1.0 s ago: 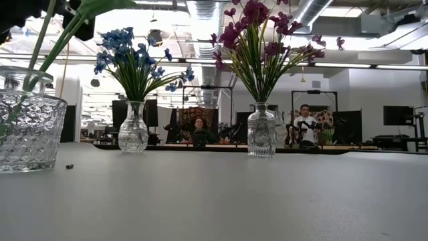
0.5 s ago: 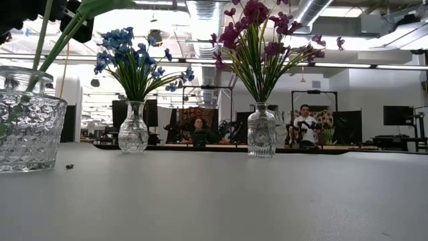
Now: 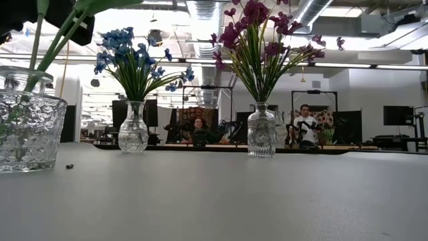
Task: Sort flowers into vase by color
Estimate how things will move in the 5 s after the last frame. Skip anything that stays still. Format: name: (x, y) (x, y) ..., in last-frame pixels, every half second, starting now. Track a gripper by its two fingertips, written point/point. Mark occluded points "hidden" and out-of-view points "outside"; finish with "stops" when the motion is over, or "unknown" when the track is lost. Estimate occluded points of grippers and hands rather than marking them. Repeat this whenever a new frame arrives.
robot's left gripper: outside outside (57, 7)/outside (49, 20)/(17, 1) (80, 35)/(62, 25) (92, 52)/(79, 46) (109, 52)/(103, 48) (116, 62)/(113, 60) (118, 67)/(114, 65) stops
robot's right gripper: outside outside outside outside outside outside outside outside (309, 13)/(306, 20) (325, 52)/(323, 57) (333, 59)/(330, 63)

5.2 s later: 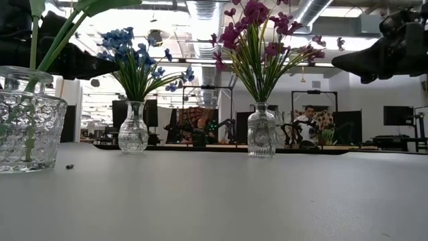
robot's right gripper: (333, 63)/(331, 65) (331, 69)/(330, 70) (329, 84)/(328, 85) (328, 83)/(327, 84) (331, 68)/(330, 69) stops

